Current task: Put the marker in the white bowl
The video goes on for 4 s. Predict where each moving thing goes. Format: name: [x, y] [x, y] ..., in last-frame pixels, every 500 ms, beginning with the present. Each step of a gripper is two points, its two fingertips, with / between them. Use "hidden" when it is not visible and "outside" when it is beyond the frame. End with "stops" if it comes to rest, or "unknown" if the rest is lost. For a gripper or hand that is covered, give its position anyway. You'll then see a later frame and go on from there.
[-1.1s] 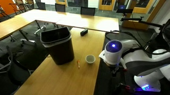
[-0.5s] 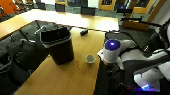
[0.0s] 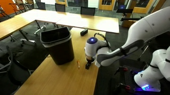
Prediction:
orange marker: [79, 64] [79, 64] [79, 64] [79, 64] [79, 64] [79, 64] [84, 62] [88, 60] [91, 59]
gripper: [92, 62]/[88, 68] [83, 63]/[77, 67] [82, 61]/[76, 63] [82, 63]/[77, 63] [79, 64]/[77, 64] [80, 64]/[79, 65] [85, 62]/[84, 62] [92, 59]/[91, 59] [92, 55]/[88, 56]

